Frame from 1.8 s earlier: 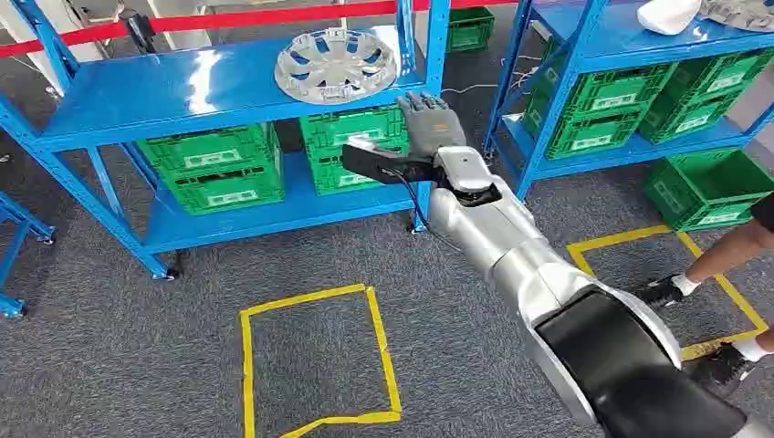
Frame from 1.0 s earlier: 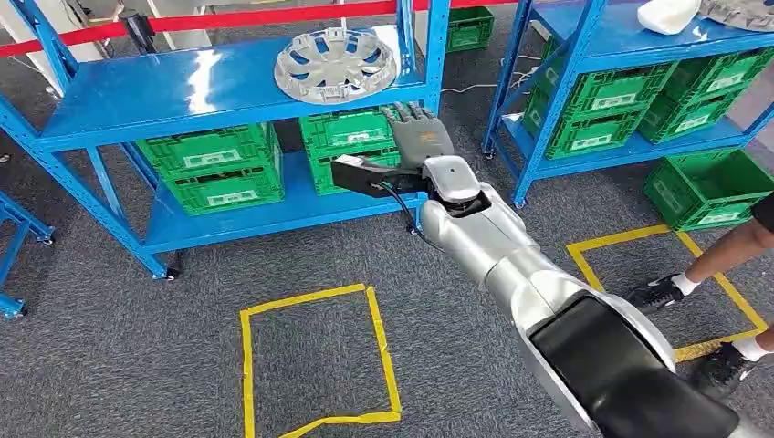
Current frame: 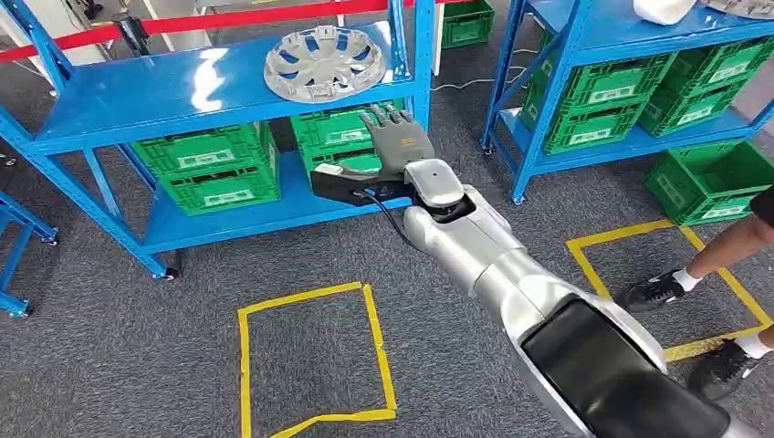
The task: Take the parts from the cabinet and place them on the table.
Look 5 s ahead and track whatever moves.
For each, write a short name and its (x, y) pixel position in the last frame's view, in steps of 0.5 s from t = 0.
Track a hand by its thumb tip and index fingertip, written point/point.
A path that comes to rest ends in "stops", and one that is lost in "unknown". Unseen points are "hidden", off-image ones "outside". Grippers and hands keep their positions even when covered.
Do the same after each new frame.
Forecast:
grey plastic wheel cover: (325, 65) (326, 69) (326, 74) (321, 87) (316, 100) (325, 114) (322, 135) (315, 159) (315, 181) (323, 198) (330, 198)
right robot hand: (368, 150)/(360, 113) (368, 155)/(360, 119) (367, 159)/(359, 124) (365, 164)/(356, 127) (364, 168)/(353, 131) (361, 172)/(350, 135) (358, 175)/(347, 138) (354, 178)/(342, 140) (349, 181)/(337, 142) (343, 185)/(333, 145) (319, 204)/(306, 162)

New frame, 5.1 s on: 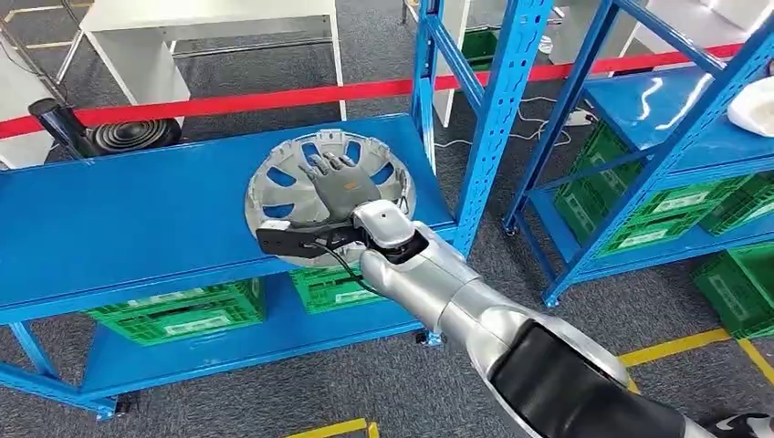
grey plastic wheel cover: (330, 198) (329, 198) (329, 198) (311, 207) (310, 207) (311, 207) (313, 207) (313, 207) (315, 210) (318, 213) (336, 212)
right robot hand: (313, 208)/(300, 166) (312, 217)/(302, 175) (310, 219)/(300, 178) (311, 224)/(301, 183) (310, 226)/(299, 186) (319, 230)/(311, 191) (329, 234)/(323, 196) (336, 250)/(329, 217) (342, 258)/(338, 227) (347, 263)/(347, 233) (350, 261)/(357, 237)

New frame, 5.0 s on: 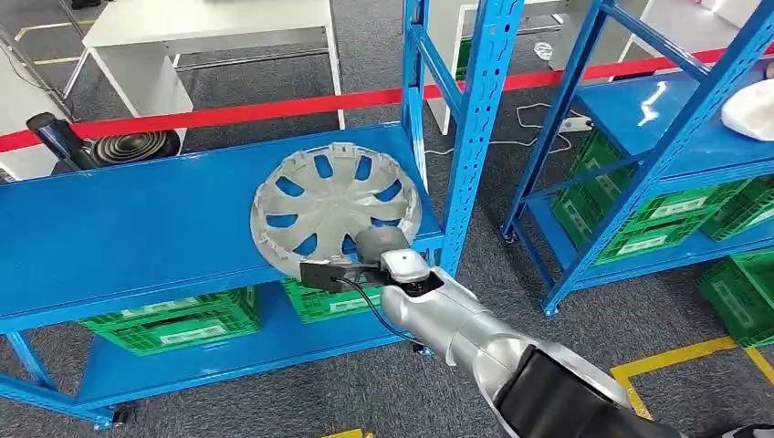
grey plastic wheel cover: (336, 212) (342, 209) (330, 194) (293, 188) (287, 171) (291, 166) (331, 171) (363, 174) (366, 179) (356, 182) (357, 190)
right robot hand: (350, 261)/(357, 237) (351, 260)/(358, 236) (328, 237)/(330, 213) (300, 221)/(298, 189) (288, 201)/(288, 165) (289, 193)/(290, 153) (320, 203)/(323, 170) (349, 213)/(353, 187) (350, 219)/(353, 194) (329, 223)/(331, 196) (331, 223)/(330, 180)

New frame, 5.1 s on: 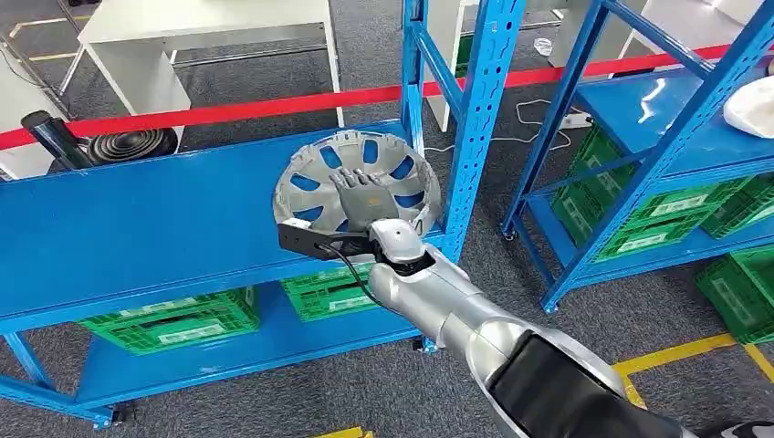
grey plastic wheel cover: (357, 191) (357, 191) (357, 191) (366, 196) (354, 201) (348, 203) (351, 204) (352, 205) (353, 208) (356, 211) (358, 213)
right robot hand: (331, 223)/(330, 177) (333, 223)/(331, 175) (322, 218)/(314, 173) (306, 232)/(295, 185) (299, 239)/(288, 192) (299, 243)/(289, 198) (318, 247)/(311, 206) (336, 256)/(333, 218) (346, 266)/(346, 235) (350, 270)/(356, 242) (352, 269)/(360, 243)

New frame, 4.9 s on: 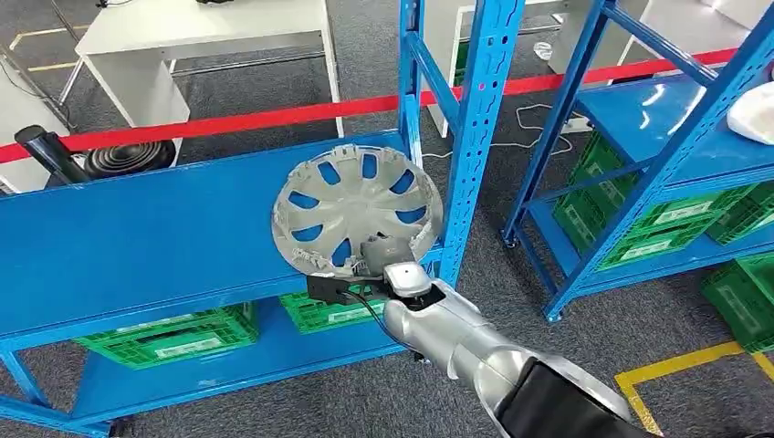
grey plastic wheel cover: (358, 213) (359, 214) (355, 203) (331, 181) (298, 142) (282, 109) (276, 111) (265, 129) (257, 140) (248, 144) (232, 157)
right robot hand: (352, 269)/(360, 243) (353, 269)/(360, 243) (345, 249)/(349, 224) (317, 208)/(311, 171) (292, 168)/(282, 120) (276, 146)/(264, 91) (272, 156)/(256, 101) (271, 181)/(252, 125) (269, 198)/(247, 141) (264, 204)/(240, 145) (263, 212)/(238, 154)

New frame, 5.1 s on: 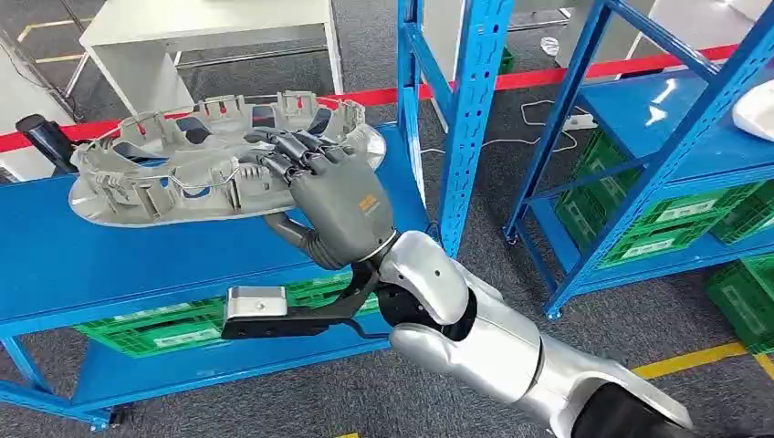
grey plastic wheel cover: (227, 162) (252, 163) (226, 177) (239, 172) (231, 177) (228, 178) (220, 182) (225, 180) (235, 177) (238, 179) (232, 186)
right robot hand: (265, 214)/(239, 157) (264, 223)/(237, 165) (258, 229)/(230, 172) (256, 231)/(226, 173) (252, 233)/(223, 176) (246, 235)/(214, 179) (244, 235)/(212, 177) (247, 234)/(215, 177) (251, 234)/(219, 177) (254, 235)/(222, 178) (256, 238)/(223, 183)

